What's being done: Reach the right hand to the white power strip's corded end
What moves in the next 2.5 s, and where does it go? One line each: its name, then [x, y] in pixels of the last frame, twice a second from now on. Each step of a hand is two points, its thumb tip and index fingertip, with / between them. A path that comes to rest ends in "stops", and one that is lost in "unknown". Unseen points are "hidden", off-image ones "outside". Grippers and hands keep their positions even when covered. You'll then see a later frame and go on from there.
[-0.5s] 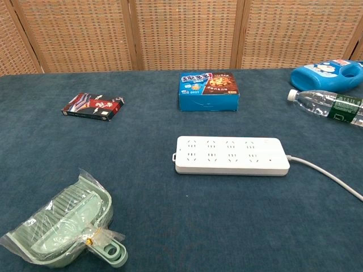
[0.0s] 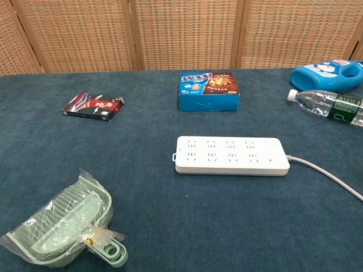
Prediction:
right robot hand: outside [332, 119]/[289, 114] [299, 139]/[267, 138] [293, 147]/[265, 147] [295, 150]/[266, 151] [295, 151]/[266, 152]

